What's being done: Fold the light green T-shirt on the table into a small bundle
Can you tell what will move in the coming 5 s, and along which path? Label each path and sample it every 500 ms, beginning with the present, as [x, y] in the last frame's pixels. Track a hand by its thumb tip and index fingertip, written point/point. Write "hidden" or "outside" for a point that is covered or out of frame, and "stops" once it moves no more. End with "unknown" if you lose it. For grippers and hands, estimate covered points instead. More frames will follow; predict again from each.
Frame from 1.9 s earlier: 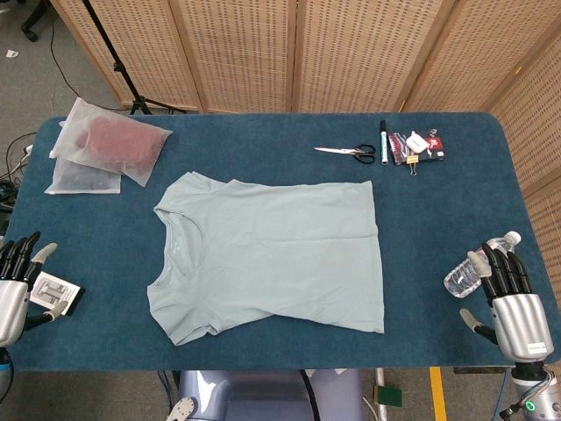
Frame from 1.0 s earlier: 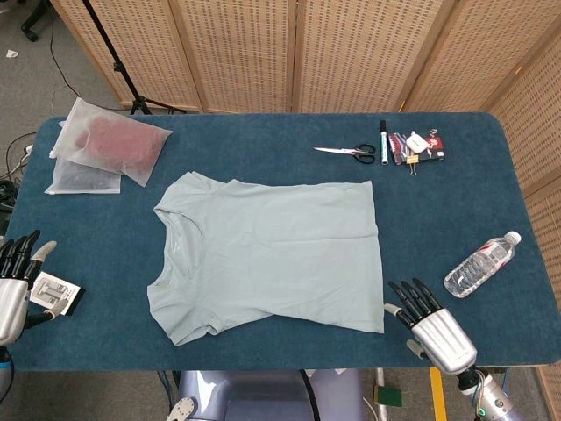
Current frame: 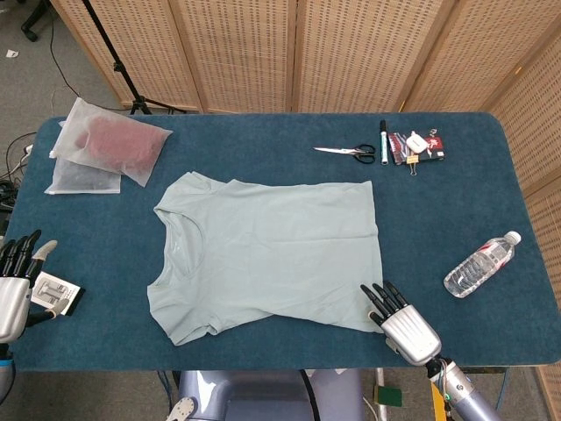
left robot hand: [67, 300]/[56, 242] [67, 300]/[56, 242] [67, 300]/[56, 242] [68, 300]/[57, 242] [75, 304]/[67, 246] [103, 323]/[108, 275] [135, 341]/[148, 311] [148, 340]/[159, 319] [159, 336]/[170, 318] [166, 335]/[179, 318] [169, 334]/[180, 321]
right robot hand: [387, 340]/[370, 315] [384, 337]/[367, 312] [380, 333]/[365, 312] [377, 329]/[365, 314] [377, 328]/[366, 315] [377, 328]/[367, 314] [378, 327]/[369, 313] [379, 326]/[370, 312] stops

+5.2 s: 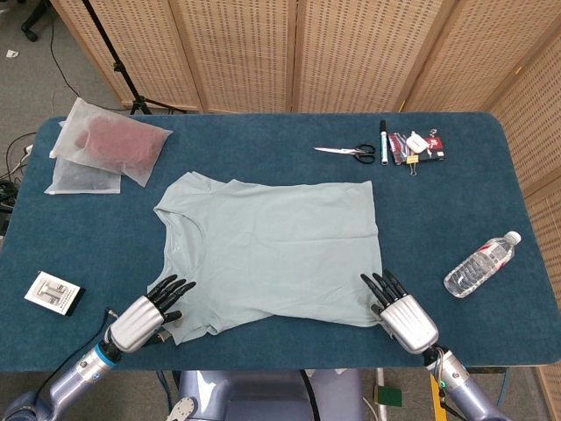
light green T-shirt: [265, 254] [265, 255] [265, 260] [262, 282] [259, 308] [257, 324] [257, 321] [256, 304] [256, 291] [257, 285] [258, 283]
left robot hand: [169, 334]/[179, 323] [167, 338]/[176, 327] [163, 350]/[170, 340] [153, 376]/[161, 367] [140, 403]/[150, 394] [133, 417]/[142, 409] [136, 397]/[145, 387] [141, 353]/[148, 340] [146, 306]/[152, 292] [151, 276]/[156, 262] [157, 266]/[162, 254]
right robot hand: [381, 323]/[373, 310] [380, 325]/[372, 312] [375, 340]/[365, 328] [374, 370]/[362, 359] [375, 401]/[365, 390] [379, 416]/[370, 406] [383, 395]/[374, 385] [383, 346]/[376, 334] [381, 301]/[375, 288] [377, 270]/[373, 257] [378, 262]/[372, 241]

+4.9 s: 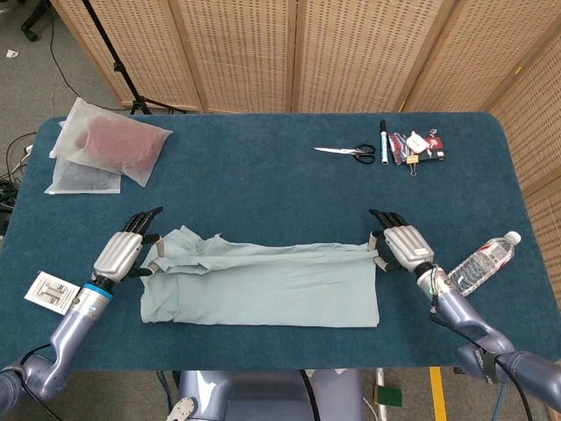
left robot hand: [157, 267]/[161, 254] [160, 264]/[164, 252] [159, 258]/[162, 246] [152, 245]/[154, 208] [165, 260]/[171, 218] [180, 268]/[191, 225] [193, 259]/[205, 218] [189, 241]/[199, 201] [181, 226]/[187, 185] [159, 238]/[168, 196] [140, 261]/[154, 224]
right robot hand: [376, 261]/[371, 247] [387, 268]/[375, 214] [415, 292]/[404, 232] [428, 317]/[417, 254] [427, 318]/[417, 256] [428, 317]/[419, 255] [430, 315]/[421, 253] [431, 314]/[423, 251] [431, 315]/[423, 252] stops

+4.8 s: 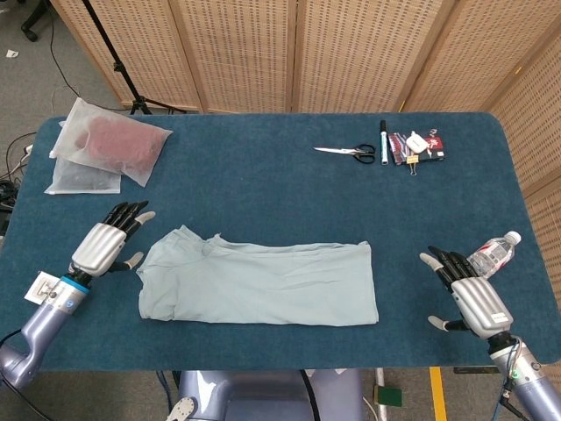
light green T-shirt: [256, 282] [256, 282] [256, 282] [256, 282] [256, 282] [256, 282] [256, 282] [256, 282] [246, 281] [225, 278] [193, 275]
left robot hand: [142, 254]/[154, 214] [138, 271]/[154, 240] [136, 282]/[155, 256] [139, 282]/[155, 260] [143, 281]/[155, 262] [144, 279]/[154, 263] [144, 275]/[153, 262] [145, 274]/[153, 262] [131, 269]/[139, 259] [106, 265]/[115, 254] [72, 258]/[82, 246]

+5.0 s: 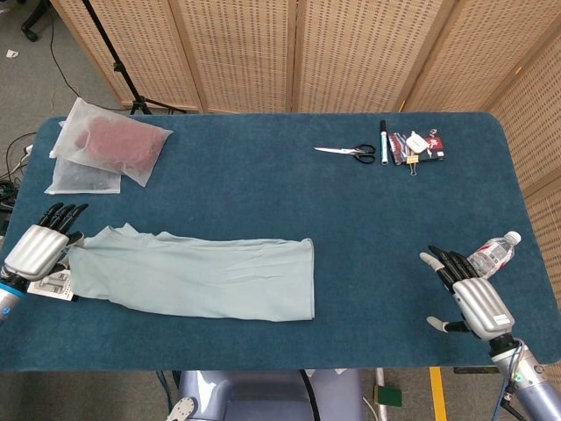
light green T-shirt: [193, 275] [164, 271] [119, 268] [124, 267] [133, 266] [160, 267] [166, 267] stops
left robot hand: [72, 258]/[82, 246] [41, 252]/[49, 237] outside outside [47, 227]/[55, 212] [124, 227]/[133, 215] [168, 242]/[177, 231] [186, 258]/[195, 248] [198, 268]/[207, 259] [207, 274]/[224, 259] [208, 266]/[239, 233]
right robot hand: [428, 318]/[421, 254] [429, 318]/[422, 254] [428, 319]/[421, 254] [428, 319]/[421, 254] [430, 318]/[423, 253] [434, 317]/[430, 250] [435, 317]/[431, 250] [436, 317]/[431, 250] [436, 317]/[431, 250] stops

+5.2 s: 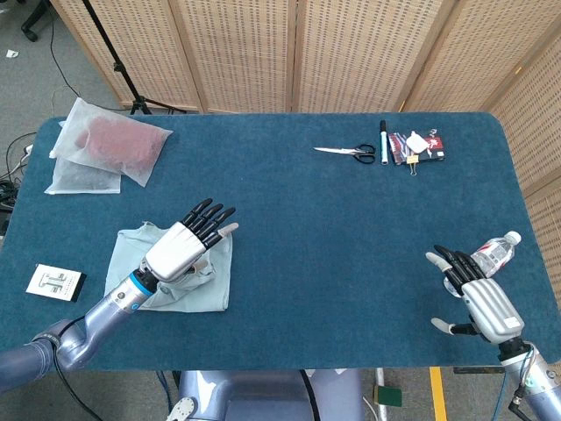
left robot hand: [206, 263]/[238, 225] [155, 279]/[167, 253] [154, 287]/[163, 267] [161, 285]/[168, 265] [168, 288]/[175, 268] [172, 292]/[177, 275] [176, 298]/[180, 286] [181, 309]/[191, 290] [182, 307]/[201, 271] [182, 292]/[200, 244] [191, 282]/[210, 236]

